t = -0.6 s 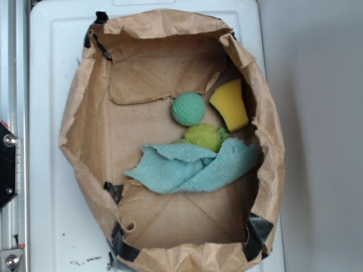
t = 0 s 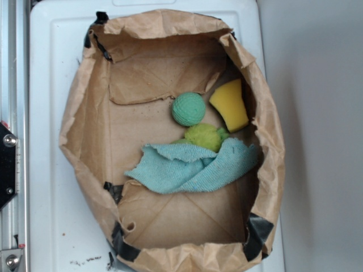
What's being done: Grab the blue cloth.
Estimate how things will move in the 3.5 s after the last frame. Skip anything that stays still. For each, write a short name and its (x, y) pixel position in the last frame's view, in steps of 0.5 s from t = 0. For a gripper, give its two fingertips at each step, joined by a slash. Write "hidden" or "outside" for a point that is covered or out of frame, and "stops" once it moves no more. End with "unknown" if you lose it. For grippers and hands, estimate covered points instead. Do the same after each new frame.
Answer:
black robot gripper: outside outside (158, 122)/(155, 210) (185, 130)/(182, 205) (201, 133)/(199, 201) (204, 150)/(202, 182) (200, 162)/(199, 172) (188, 164)/(187, 175)

